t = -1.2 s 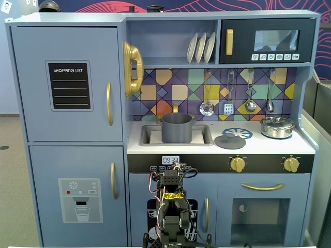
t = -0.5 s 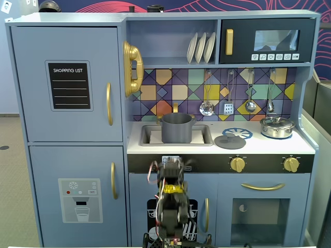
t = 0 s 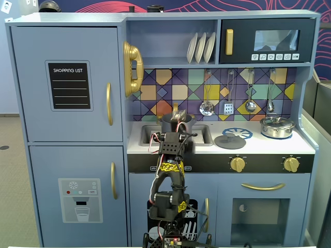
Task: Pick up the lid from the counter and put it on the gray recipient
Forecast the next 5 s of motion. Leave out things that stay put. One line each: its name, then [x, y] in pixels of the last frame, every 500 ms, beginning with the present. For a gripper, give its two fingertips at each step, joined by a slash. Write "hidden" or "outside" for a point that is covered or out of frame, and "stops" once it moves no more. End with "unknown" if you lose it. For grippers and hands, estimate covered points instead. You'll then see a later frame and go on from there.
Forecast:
gray lid: [230, 142] [230, 142] [230, 142] [230, 142] [230, 142] [232, 142] [234, 142] [218, 118] [186, 114] [179, 114] [178, 116]
black robot gripper: [181, 132]/[185, 132] [200, 132]/[206, 131] [219, 131]/[227, 129] [225, 136]/[236, 134] [228, 138]/[239, 137] [230, 138]/[238, 137] [231, 138]/[236, 137] [215, 114]/[221, 114] [184, 109]/[189, 109] [176, 110]/[182, 110] [175, 111]/[181, 111]

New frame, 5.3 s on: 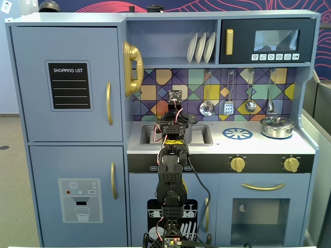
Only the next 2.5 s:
black robot gripper: [174, 113]/[181, 113] [173, 112]/[182, 112] [172, 119]/[183, 119] [173, 152]/[179, 152] [173, 175]/[177, 175] [173, 180]/[176, 180]

